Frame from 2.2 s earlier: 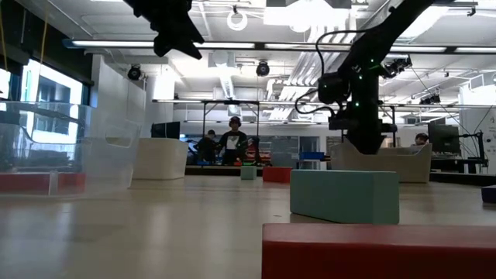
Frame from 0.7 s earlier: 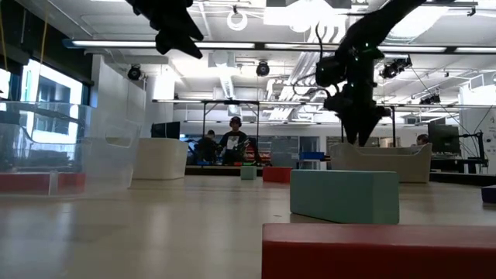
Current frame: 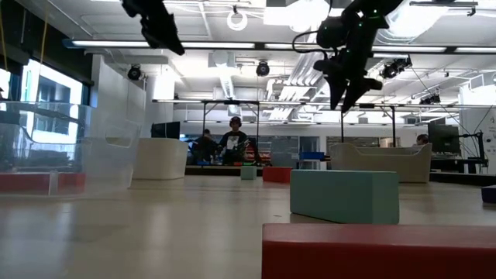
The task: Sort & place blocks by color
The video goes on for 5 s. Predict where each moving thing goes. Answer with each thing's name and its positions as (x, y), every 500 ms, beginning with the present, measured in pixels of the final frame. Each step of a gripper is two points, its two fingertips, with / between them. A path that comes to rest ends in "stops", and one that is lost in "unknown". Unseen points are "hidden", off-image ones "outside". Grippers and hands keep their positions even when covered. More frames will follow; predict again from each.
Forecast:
robot's left gripper: (181, 49)/(177, 36) (144, 22)/(119, 5) (84, 42)/(30, 22) (20, 109)/outside outside outside outside outside outside outside outside
robot's right gripper: (332, 110)/(341, 113) (327, 108)/(337, 111) (321, 104)/(330, 108) stops

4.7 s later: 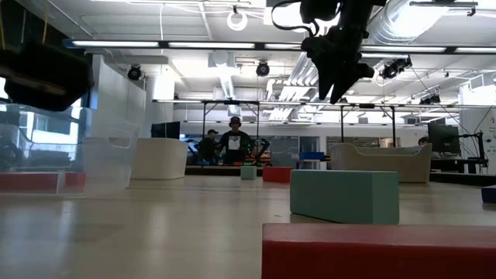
flat green block: hidden (2, 144) (101, 118) (215, 104) (225, 97) (206, 93) (184, 96) (163, 122) (153, 136) hidden hidden
robot's left gripper: outside (27, 159)/(27, 159) (150, 130)/(150, 130) (225, 109)/(225, 109) (224, 96)/(224, 96) (206, 87)/(206, 87) (182, 93)/(182, 93) (162, 118)/(162, 118) (149, 137)/(149, 137) (144, 147)/(144, 147) (141, 155)/(141, 155)
robot's right gripper: (322, 101)/(331, 104) (322, 100)/(331, 104) (322, 100)/(331, 104) (325, 102)/(335, 105) (325, 102)/(334, 105) (325, 102)/(334, 105) (326, 103)/(335, 105) (326, 103)/(335, 105) (325, 102)/(334, 105) (323, 99)/(334, 104) (309, 90)/(320, 98)

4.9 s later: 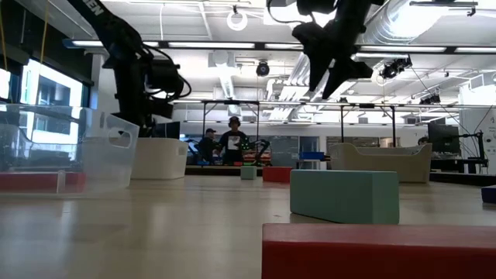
red block: (277, 174) (277, 174) (277, 174) (277, 174) (277, 174) (277, 174) (272, 167) (263, 154) (254, 141) (237, 106) (219, 65)
robot's left gripper: (141, 155)/(141, 155) (141, 155)/(140, 156) (145, 148)/(144, 150) (146, 127)/(145, 128) (153, 90)/(155, 89) (153, 79)/(155, 77) (153, 79)/(155, 77) (153, 79)/(155, 77) (154, 79)/(157, 76) (157, 76)/(162, 71) (169, 64)/(175, 55)
robot's right gripper: (312, 92)/(323, 99) (305, 88)/(316, 96) (295, 85)/(308, 94) (279, 98)/(292, 105) (278, 134)/(292, 137) (274, 156)/(288, 158) (275, 175)/(289, 176) (279, 178)/(286, 179) (264, 154)/(271, 156) (233, 98)/(240, 100) (222, 71)/(227, 74)

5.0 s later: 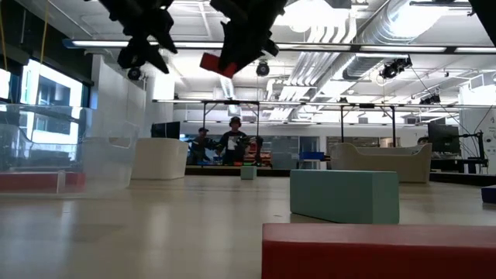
red block: (219, 65) (209, 52) (200, 39) (193, 29) (195, 29) (196, 30) (194, 33) (163, 53) (119, 67) (67, 97) (12, 131)
robot's left gripper: (169, 64)/(175, 55) (191, 43)/(196, 31) (192, 38)/(197, 26) (196, 32)/(201, 19) (196, 32)/(201, 19) (199, 28)/(199, 27) (198, 30)/(198, 29) (172, 51)/(172, 50) (133, 63)/(133, 63) (72, 95)/(72, 95) (36, 131)/(36, 131)
robot's right gripper: (222, 71)/(227, 74) (213, 59)/(217, 61) (206, 46)/(210, 48) (200, 39)/(205, 41) (199, 36)/(204, 38) (201, 37)/(206, 38) (198, 35)/(207, 38) (208, 46)/(221, 53) (212, 49)/(225, 56) (212, 50)/(225, 58) (222, 57)/(234, 65)

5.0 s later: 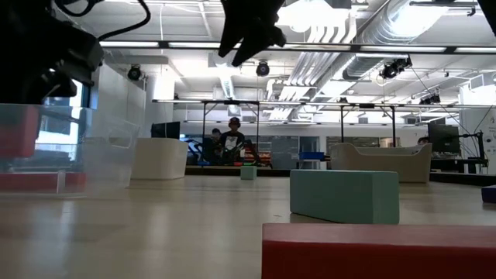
red block: (12, 131) (9, 141) (10, 148) stops
robot's left gripper: (36, 131)/(36, 131) (32, 143)/(30, 142) (38, 143)/(29, 142) (32, 143)/(18, 140) (50, 111)/(39, 101) (33, 97)/(18, 82) (11, 92)/outside (7, 92)/outside (7, 92)/outside (7, 92)/outside (14, 93)/outside
robot's right gripper: (222, 57)/(234, 65) (252, 67)/(266, 78) (269, 48)/(285, 66) (285, 24)/(303, 47) outside/(329, 25) outside/(339, 16) (321, 43)/(345, 67) (351, 135)/(375, 143) (338, 165)/(364, 168) (376, 228)/(395, 218) (373, 223)/(382, 216)

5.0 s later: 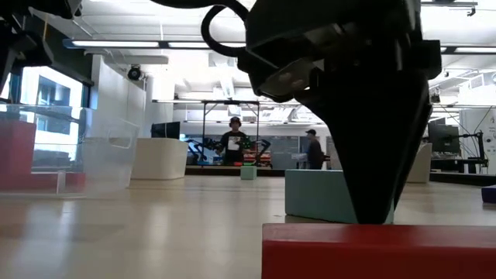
green rectangular block: (339, 197) (276, 133) (247, 116) (219, 98) (199, 87) (192, 78) (192, 64) (187, 59) (186, 59) (188, 66) (174, 95)
robot's left gripper: (14, 93)/outside (70, 93)/(67, 77) (140, 79)/(137, 63) (174, 77)/(169, 67) (183, 77)/(177, 71) (181, 75)/(177, 68) (185, 61)/(180, 50) (186, 59)/(182, 49) (184, 55)/(184, 54) (185, 61)/(185, 61) (172, 88)/(172, 88)
robot's right gripper: (373, 223)/(382, 216) (300, 152)/(310, 154) (234, 110)/(245, 117) (213, 94)/(220, 103) (207, 97)/(212, 105) (197, 85)/(202, 93) (195, 71)/(199, 79) (187, 64)/(192, 73) (188, 64)/(192, 73) (188, 68)/(198, 81) (218, 93)/(229, 103)

